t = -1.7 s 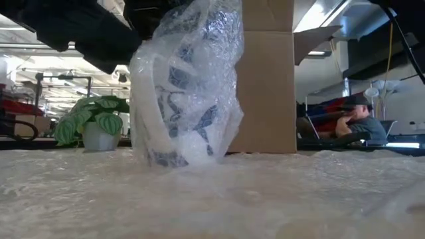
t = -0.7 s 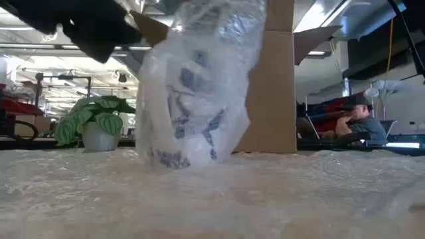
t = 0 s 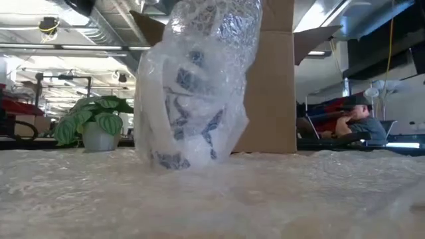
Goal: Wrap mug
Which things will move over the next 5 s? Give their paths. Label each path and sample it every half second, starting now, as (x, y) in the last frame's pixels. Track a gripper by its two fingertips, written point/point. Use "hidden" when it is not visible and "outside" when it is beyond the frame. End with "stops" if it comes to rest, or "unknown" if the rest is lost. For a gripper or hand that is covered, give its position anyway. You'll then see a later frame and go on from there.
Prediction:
bubble-wrapped blue and white mug: (196, 86) (196, 86) (196, 86) (196, 86) (196, 86) (196, 86) (196, 86) (196, 86) (196, 86) (198, 82) (198, 49)
left gripper: outside outside outside (68, 50)/(77, 15) (117, 46)/(111, 28) (126, 51)/(117, 37) (124, 55)/(115, 42) (115, 52)/(104, 37) (109, 46)/(95, 29) (109, 47)/(95, 30) (107, 51)/(93, 34)
right gripper: (201, 19)/(211, 13) outside outside outside (276, 46)/(292, 33) (249, 35)/(275, 31) (218, 23)/(253, 28) (201, 24)/(229, 29) (193, 46)/(213, 46) (192, 59)/(201, 58) (193, 37)/(202, 35)

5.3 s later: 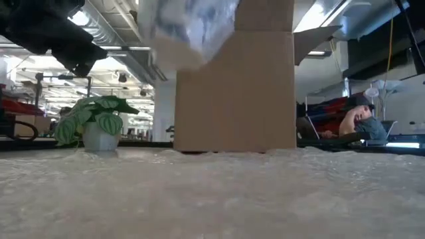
left gripper: (107, 54)/(93, 38) (106, 58)/(92, 42) (107, 59)/(94, 42) (110, 60)/(98, 44) (113, 61)/(102, 46) (113, 61)/(102, 46) (113, 61)/(102, 47) (112, 63)/(101, 48) stops
right gripper: outside outside outside outside outside outside (237, 30)/(245, 30) (236, 49)/(244, 49) (232, 56)/(243, 56) (229, 43)/(247, 43) (230, 25)/(254, 25)

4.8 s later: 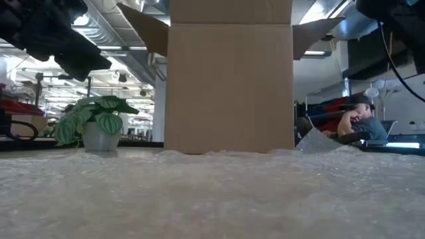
left gripper: (111, 65)/(100, 50) (111, 65)/(100, 50) (111, 65)/(100, 50) (112, 64)/(101, 50) (112, 64)/(101, 50) (115, 57)/(105, 41) (117, 30)/(107, 18) (107, 17)/(97, 7) (79, 33)/(70, 23) (63, 43)/(53, 32) outside
right gripper: (229, 30)/(252, 30) (232, 17)/(256, 17) (232, 17)/(256, 17) outside outside outside outside outside outside (212, 59)/(214, 69) (212, 59)/(214, 70)

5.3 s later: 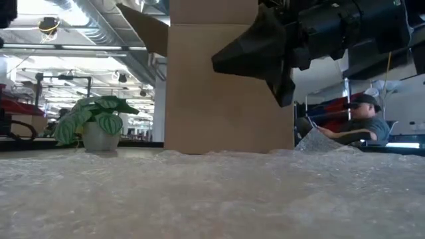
green mug with white handle: hidden hidden hidden hidden hidden (1, 63) (28, 50) (108, 44) (126, 49) (144, 54) (141, 50)
left gripper: outside outside outside outside outside outside (27, 23)/(17, 23) (105, 17)/(97, 19) (122, 21)/(115, 24) (139, 26)/(132, 29) (136, 22)/(129, 25)
right gripper: (212, 59)/(214, 70) (212, 57)/(214, 68) (212, 57)/(214, 68) (212, 56)/(214, 67) (212, 55)/(214, 66) (214, 54)/(216, 64) (270, 36)/(272, 42) (339, 100)/(345, 101) (368, 122)/(375, 124) (397, 145)/(405, 146) (377, 128)/(386, 130)

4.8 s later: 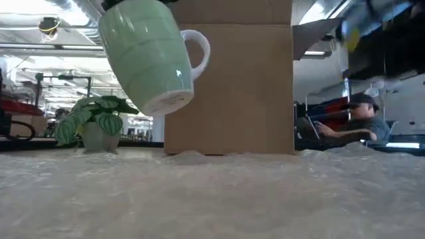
green mug with white handle: (151, 56) (126, 40) (93, 26) (61, 19) (62, 18) (86, 24) (124, 46) (154, 76) (165, 99) (168, 110) (170, 111)
bubble wrap sheet: (215, 193) (215, 193) (215, 193) (210, 177) (210, 168) (218, 173) (222, 175) (222, 175) (222, 176) stops
left gripper: (145, 28)/(139, 31) (122, 14)/(115, 17) (103, 3)/(96, 5) outside outside (97, 1)/(90, 4) (120, 19)/(114, 22) (151, 50)/(145, 52) (164, 71)/(158, 73) (174, 76)/(163, 76) (186, 60)/(171, 55)
right gripper: (413, 127)/(422, 129) (324, 129)/(331, 131) (238, 135)/(245, 138) (189, 153)/(197, 155) (181, 159)/(189, 161) (193, 125)/(199, 128) (239, 100)/(244, 103) (284, 113)/(289, 114) (299, 129)/(304, 130) (302, 136)/(307, 137) (301, 135)/(307, 137)

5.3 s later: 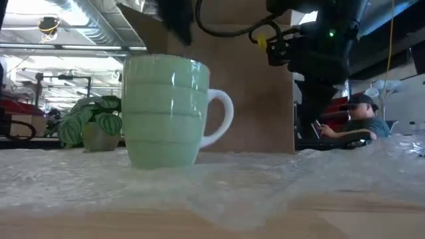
bubble wrap sheet: (223, 179) (223, 179) (223, 179) (223, 179) (223, 179) (223, 179) (223, 179) (223, 179) (222, 177) (229, 165) (242, 141)
left gripper: (189, 44)/(177, 35) (160, 31)/(151, 19) (131, 17)/(125, 3) (126, 25)/(120, 11) (122, 34)/(117, 21) (123, 46)/(120, 35) stops
right gripper: (301, 133)/(307, 135) (281, 75)/(287, 76) (261, 17)/(266, 17) (341, 46)/(347, 47) (402, 76)/(409, 78) (392, 108)/(397, 112) (387, 121)/(393, 128) (369, 147)/(382, 151) (364, 152)/(375, 154) (320, 96)/(325, 100) (262, 48)/(267, 52)

